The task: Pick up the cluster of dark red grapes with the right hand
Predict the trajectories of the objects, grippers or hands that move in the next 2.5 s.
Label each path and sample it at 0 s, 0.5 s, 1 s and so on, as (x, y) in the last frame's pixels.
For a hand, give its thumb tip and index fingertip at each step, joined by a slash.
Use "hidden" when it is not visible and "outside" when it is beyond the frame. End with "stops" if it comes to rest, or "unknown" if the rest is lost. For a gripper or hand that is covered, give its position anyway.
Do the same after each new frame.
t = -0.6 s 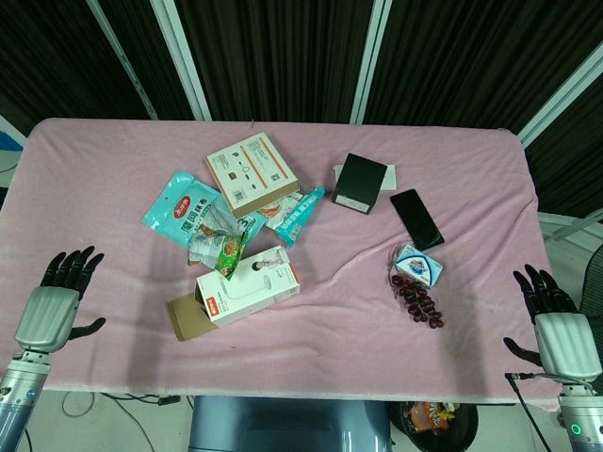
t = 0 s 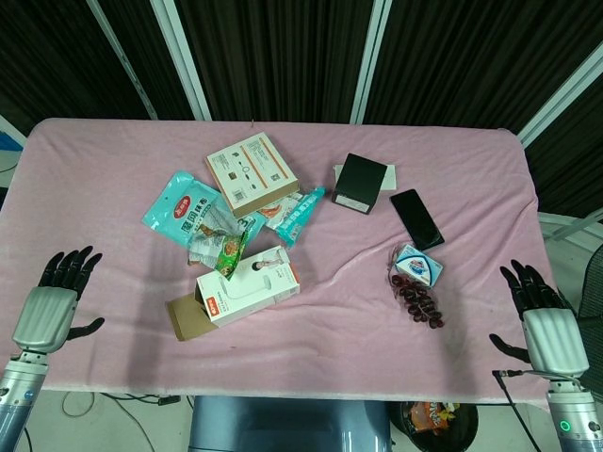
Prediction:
dark red grape cluster: (416, 299) (416, 299) (416, 299) (415, 296) (419, 295) (450, 302)
right robot hand: (490, 335)/(500, 267) (437, 322)/(445, 255) (410, 321)/(412, 264) (408, 304)/(412, 272) (411, 306)/(409, 278) (437, 312)/(437, 284)

